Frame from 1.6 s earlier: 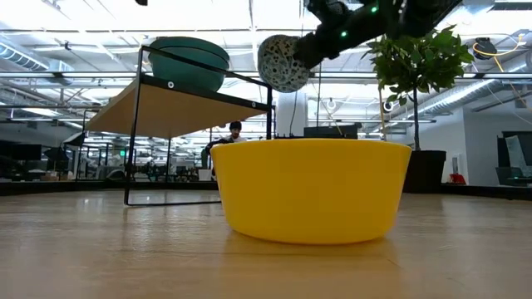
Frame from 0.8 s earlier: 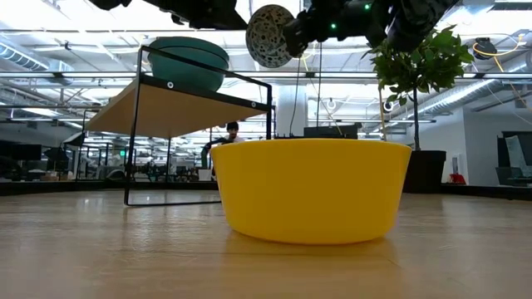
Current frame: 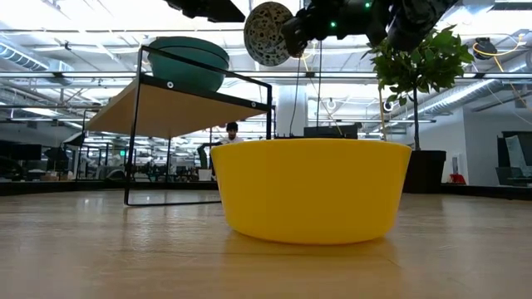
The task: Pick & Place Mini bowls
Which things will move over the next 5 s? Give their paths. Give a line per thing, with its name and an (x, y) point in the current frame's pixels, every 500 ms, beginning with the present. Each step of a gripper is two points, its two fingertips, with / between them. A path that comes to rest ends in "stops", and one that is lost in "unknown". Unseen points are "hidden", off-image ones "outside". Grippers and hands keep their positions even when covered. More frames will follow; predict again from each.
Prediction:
teal bowl with speckled interior: (269, 34) (257, 25) (245, 15) (233, 6) (218, 0) (205, 0) (198, 8) (199, 21) (192, 42) (184, 61) (184, 61)
robot's left gripper: (231, 15)/(244, 19) (239, 25)/(251, 25) (235, 25)/(239, 25) (218, 5)/(219, 6) outside outside (186, 30)/(186, 29) (194, 41)/(195, 40) (178, 69)/(178, 68) (175, 69)/(177, 61) (173, 63)/(176, 50)
robot's right gripper: (287, 23)/(287, 23) (279, 10)/(279, 10) (279, 14)/(280, 14) (276, 50)/(285, 45) (298, 69)/(307, 64) (346, 71)/(355, 69) (352, 75)/(360, 73) stops

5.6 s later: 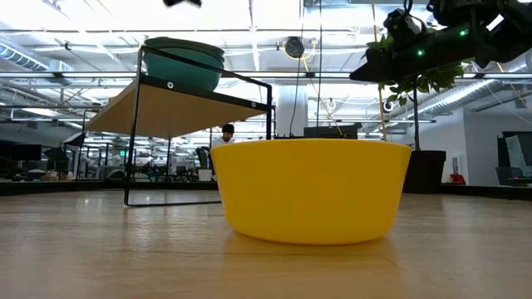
yellow bowl: (311, 190) (311, 190) (311, 190) (311, 190) (311, 190) (340, 191) (379, 176) (332, 80) (292, 28) (289, 67) (270, 49)
robot's left gripper: (200, 14)/(201, 1) outside outside outside outside outside outside outside outside outside (185, 5)/(190, 7)
robot's right gripper: (351, 76)/(360, 75) (337, 44)/(338, 52) (335, 44)/(334, 57) (330, 150)/(340, 155) (352, 155)/(363, 162) (370, 193)/(378, 194) (370, 177)/(370, 177) (315, 35)/(315, 35) (303, 15)/(303, 15) (308, 51)/(308, 51) (279, 42)/(279, 42)

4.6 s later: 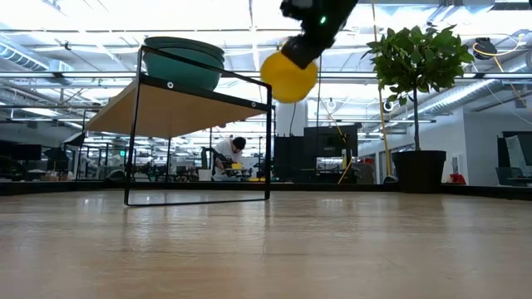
yellow bowl: (288, 75) (265, 42) (255, 29) (250, 30) (236, 29) (204, 13) (151, 5) (141, 16) (136, 26) (130, 49) (139, 86)
robot's left gripper: outside (183, 8)/(189, 10) (215, 15)/(232, 20) (224, 15)/(242, 24) (224, 23)/(228, 25) (196, 4)/(196, 4) outside (108, 2)/(108, 3) (121, 30)/(121, 30) (117, 51)/(117, 51) (128, 90)/(128, 90)
robot's right gripper: (304, 59)/(304, 59) (282, 36)/(282, 36) (273, 21)/(273, 21) (269, 23)/(269, 23) (261, 22)/(261, 22) (258, 54)/(267, 49) (261, 67)/(271, 59) stops

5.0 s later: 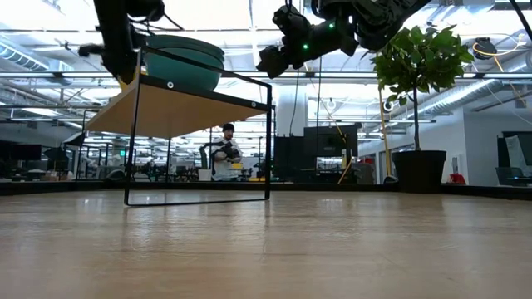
robot's left gripper: (128, 90)/(128, 90) (130, 100)/(133, 100) (143, 75)/(162, 69) outside (114, 4)/outside (132, 56)/(116, 27) (129, 49)/(99, 19) (145, 84)/(124, 59) stops
robot's right gripper: (260, 66)/(271, 62) (260, 68)/(271, 63) (260, 68)/(270, 63) (300, 24)/(312, 13) (356, 20)/(367, 17) (370, 47)/(374, 52) (397, 68)/(397, 76) (399, 75)/(398, 84) (399, 83)/(398, 93) stops

